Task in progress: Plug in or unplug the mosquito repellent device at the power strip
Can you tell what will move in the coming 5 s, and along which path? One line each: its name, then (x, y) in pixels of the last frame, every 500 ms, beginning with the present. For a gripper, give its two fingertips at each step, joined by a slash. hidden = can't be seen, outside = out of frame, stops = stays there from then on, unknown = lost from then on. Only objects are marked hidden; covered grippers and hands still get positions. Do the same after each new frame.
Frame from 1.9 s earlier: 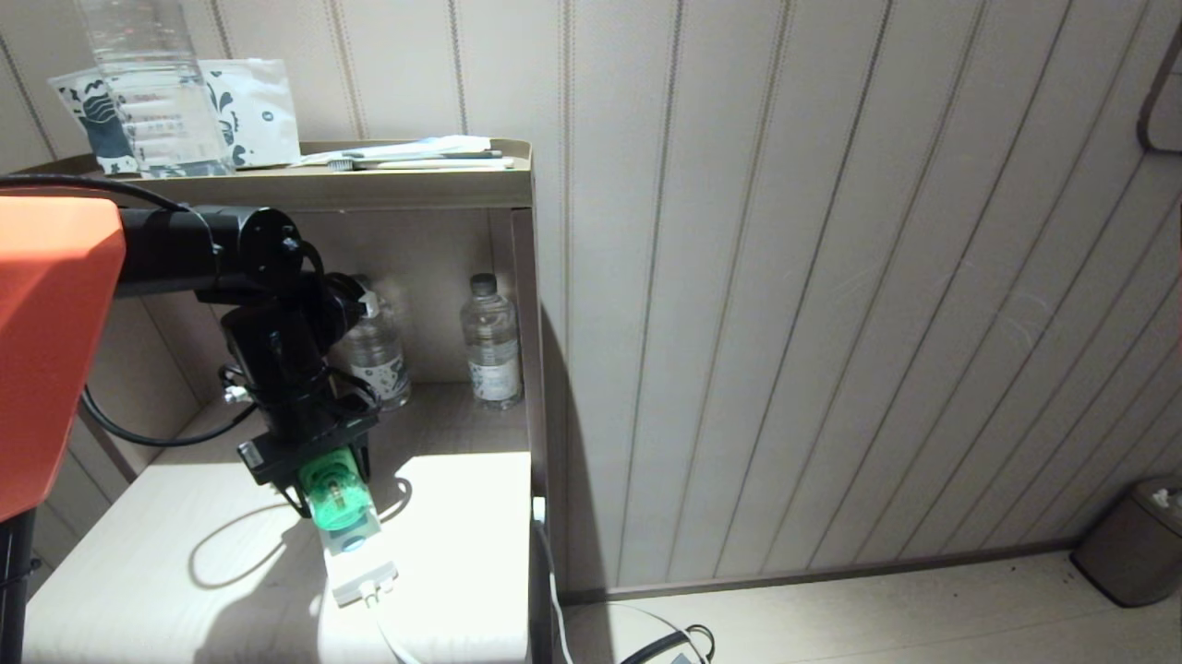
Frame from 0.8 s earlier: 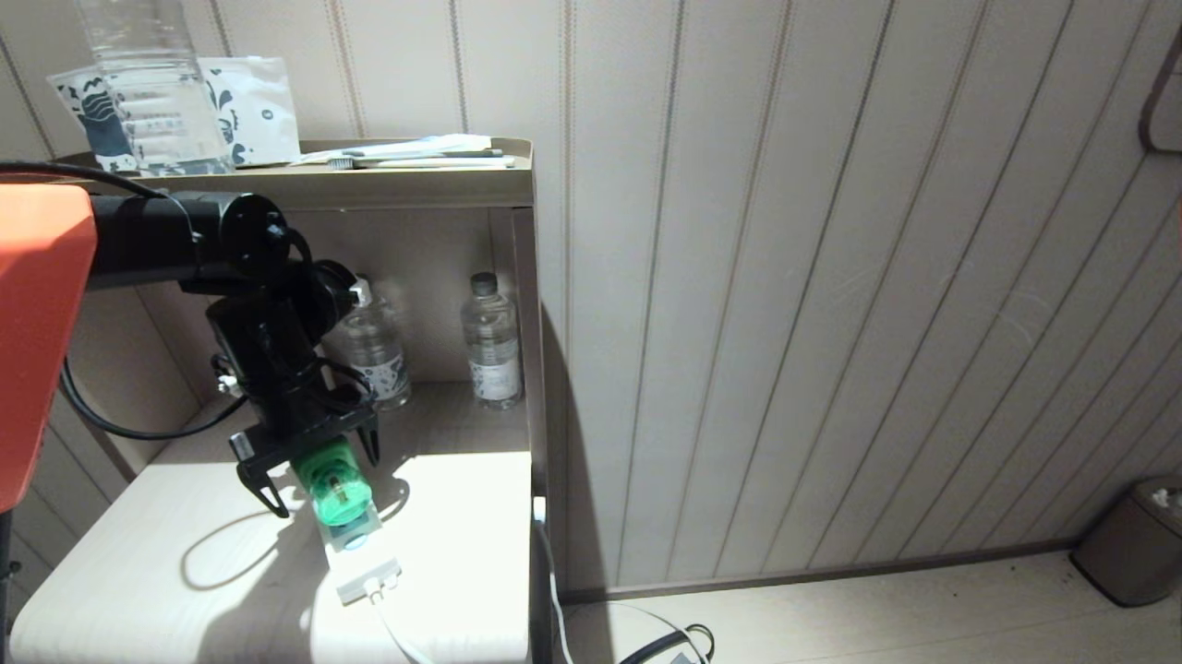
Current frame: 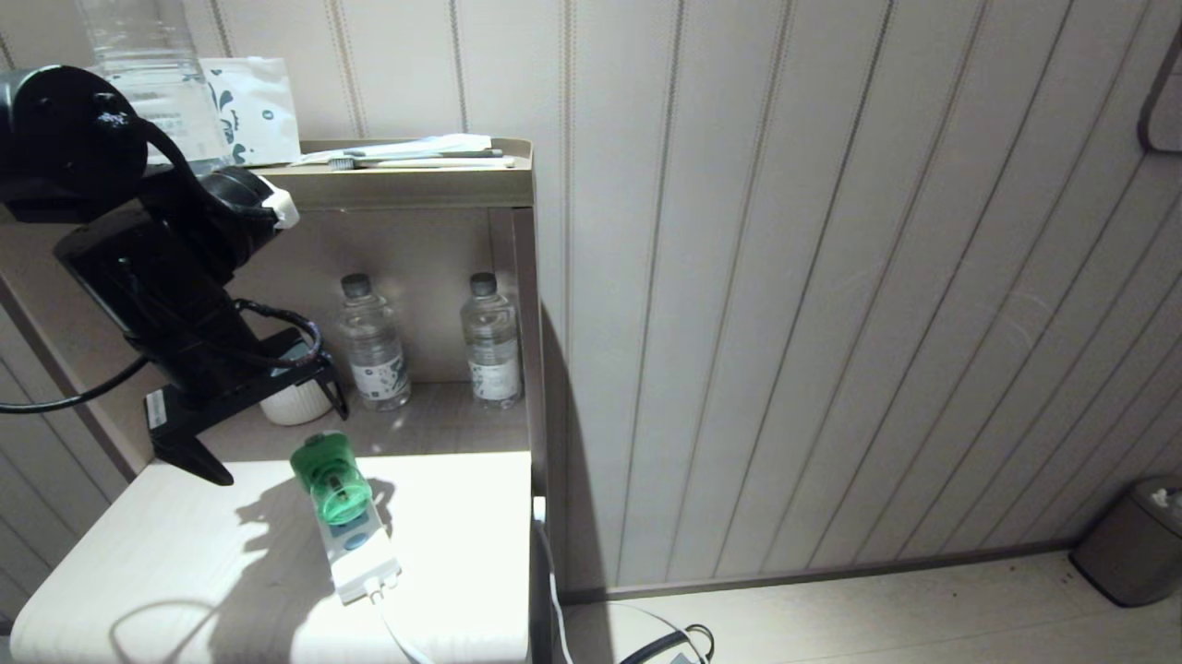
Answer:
robot's left gripper: (227, 478)/(344, 415) (196, 491)/(325, 423) (170, 521)/(267, 475) (157, 497)/(161, 495) (102, 444)/(106, 443) (50, 534)/(54, 533) outside outside outside outside outside

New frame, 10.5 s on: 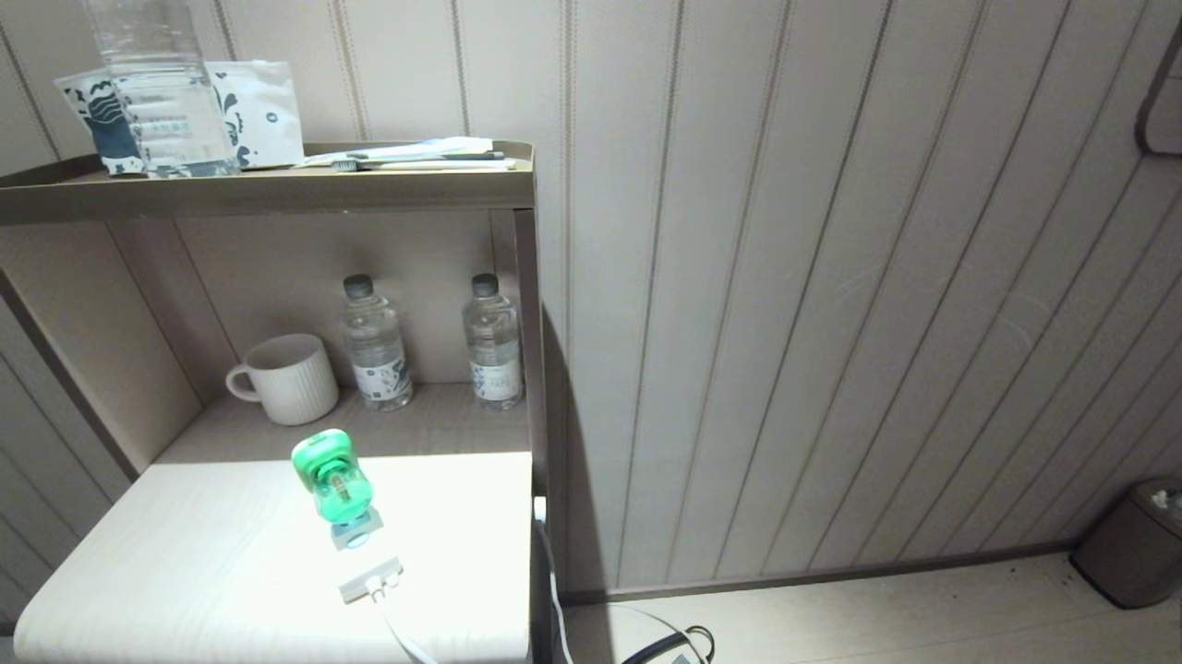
robot's left gripper: outside outside outside (54, 612)/(57, 611) (233, 528)/(236, 527) (261, 445)/(264, 444) (247, 454)/(271, 447) (249, 477)/(331, 439) (242, 496)/(340, 440) (249, 498)/(351, 437) (259, 505)/(362, 445)

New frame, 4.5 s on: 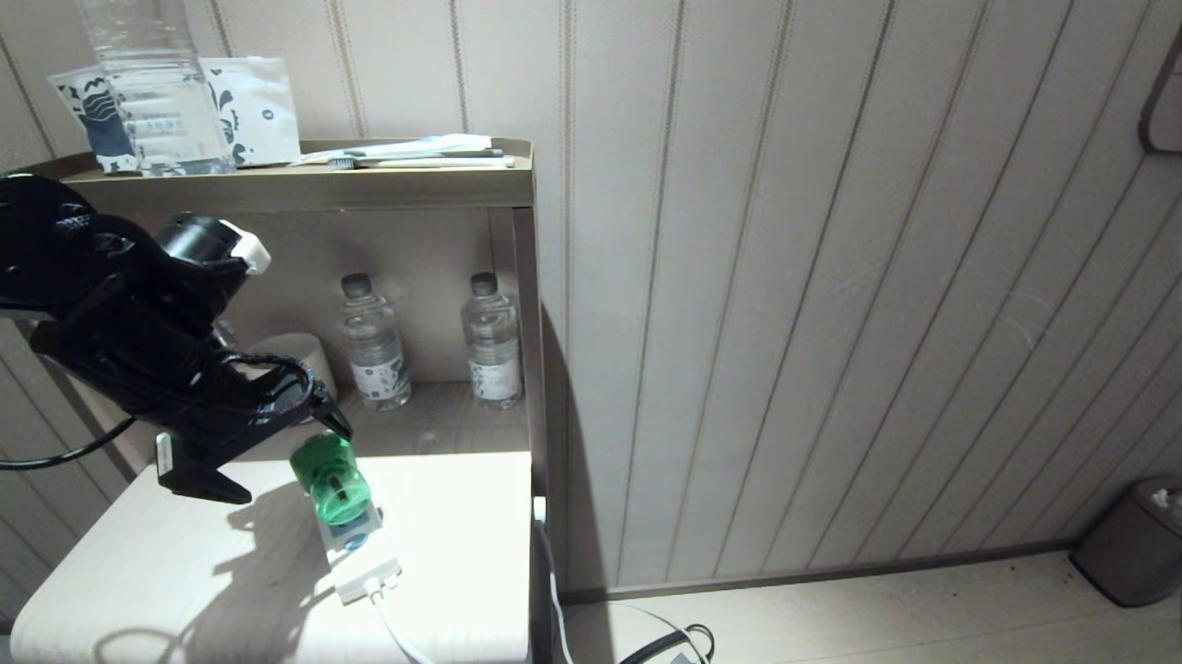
robot's left gripper: (249, 498)/(351, 437) (260, 506)/(363, 446) (255, 515)/(360, 457) (247, 518)/(353, 462) (271, 515)/(374, 461) (269, 520)/(370, 463) (272, 523)/(373, 464) (294, 503)/(356, 468) (297, 498)/(352, 470) stops

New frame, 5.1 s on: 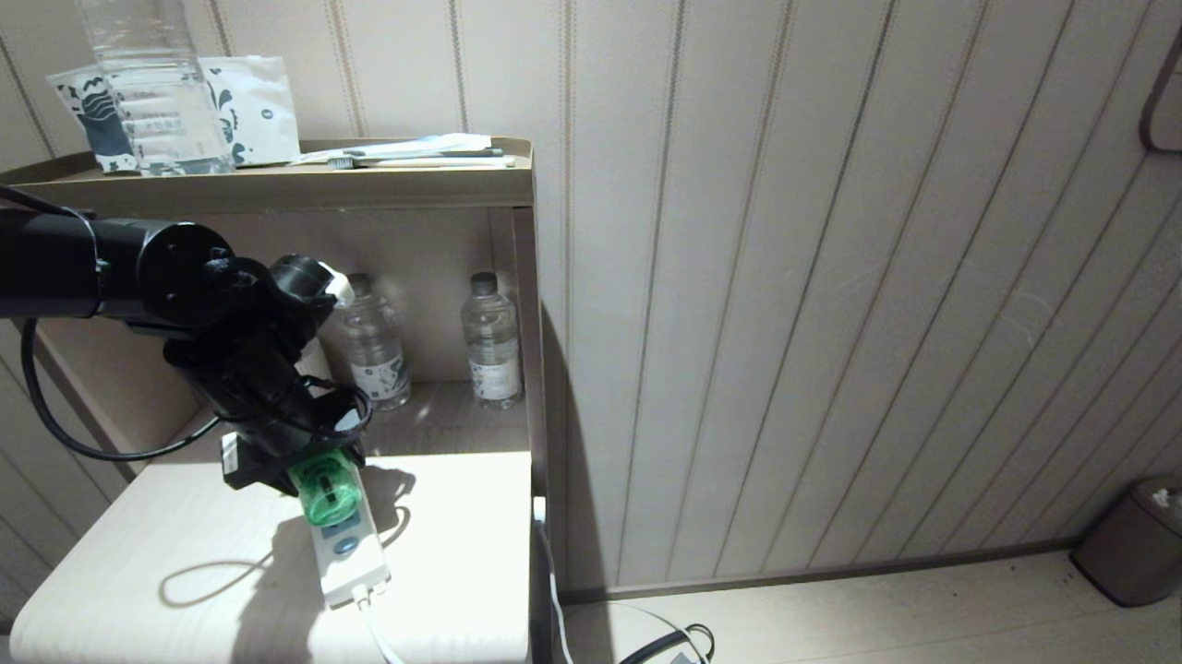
green mosquito repellent device: (323, 478) (326, 474) (331, 468) (344, 458) (377, 450) (384, 435) (408, 442) (424, 449) (436, 452) stops
white power strip: (342, 529) (344, 526) (349, 519) (363, 508) (393, 502) (397, 484) (421, 493) (439, 501) (450, 506) stops
robot's left gripper: (303, 490)/(359, 465) (305, 488)/(361, 464) (308, 481)/(362, 457) (329, 470)/(382, 446) (357, 462)/(409, 441) (365, 446)/(415, 428) (392, 456)/(441, 438) (409, 465)/(458, 444) (418, 467)/(467, 447) stops
robot's right gripper: outside outside outside outside (909, 509)/(911, 506) (667, 501)/(669, 498) (542, 487)/(545, 485) (493, 501)/(495, 499) (466, 510)/(469, 508) (445, 509)/(448, 507) (448, 528)/(451, 526)

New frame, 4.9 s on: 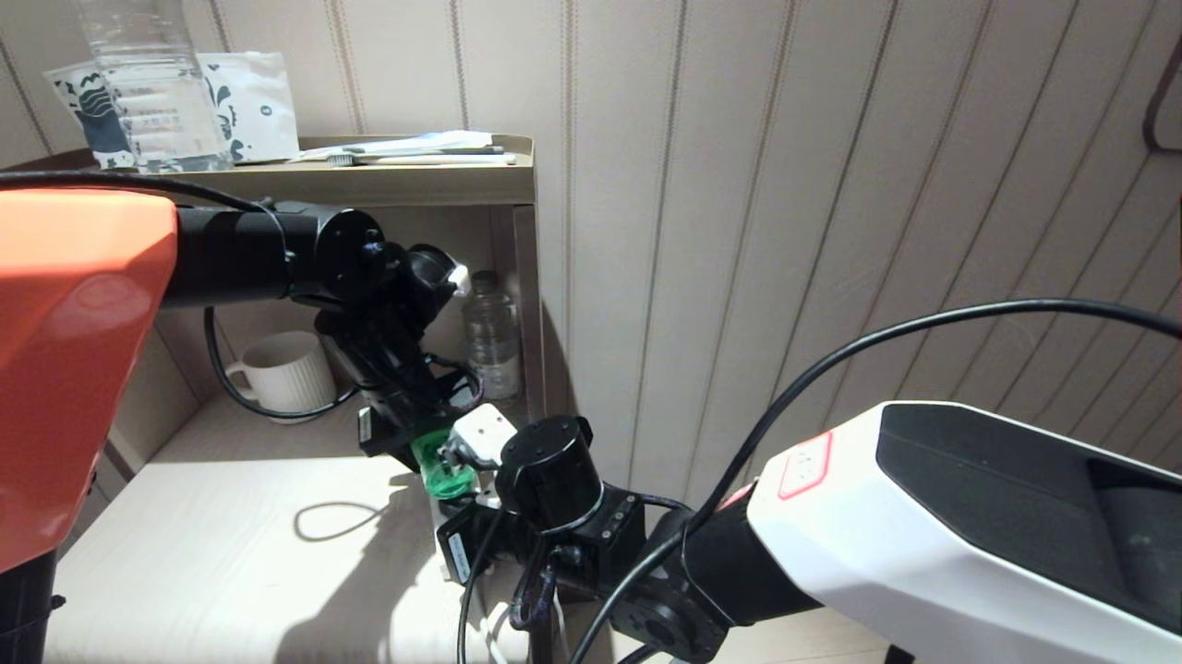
green mosquito repellent device: (443, 456) (442, 449) (443, 443) (422, 437) (384, 433) (365, 450) (347, 467) (321, 481) (290, 493) (271, 489) (269, 478)
robot's left gripper: (425, 468)/(474, 448) (430, 457)/(477, 438) (430, 452)/(478, 432) (418, 444)/(466, 423) (366, 453)/(418, 429) (345, 470)/(399, 445) (336, 485)/(391, 461) (302, 483)/(356, 462) (281, 496)/(337, 475) (259, 484)/(317, 463) (270, 460)/(324, 442)
robot's right gripper: (445, 523)/(448, 521) (457, 547)/(460, 545) (459, 555)/(462, 553) (459, 553)/(462, 551) (458, 536)/(460, 534) (455, 504)/(457, 502) (485, 490)/(488, 488) (562, 451)/(565, 449) (681, 439)/(684, 437) (881, 450)/(884, 448) (1112, 533)/(1116, 532)

